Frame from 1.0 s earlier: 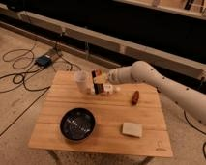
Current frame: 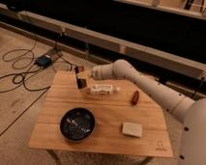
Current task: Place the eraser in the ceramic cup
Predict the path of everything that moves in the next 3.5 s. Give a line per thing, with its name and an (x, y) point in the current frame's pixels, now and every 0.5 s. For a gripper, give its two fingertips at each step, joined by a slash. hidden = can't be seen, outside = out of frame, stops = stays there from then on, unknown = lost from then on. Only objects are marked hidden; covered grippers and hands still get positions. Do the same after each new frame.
black and orange eraser: (81, 77) (79, 73) (77, 70) (77, 69) (78, 68) (79, 68) (79, 68) (82, 79)
robot's right gripper: (80, 76)/(81, 76) (78, 71)/(79, 71) (76, 70)/(77, 70) (77, 68)/(78, 68) (78, 67)/(79, 67) (75, 68)/(83, 66) (74, 69)/(86, 65) (74, 68)/(86, 65)

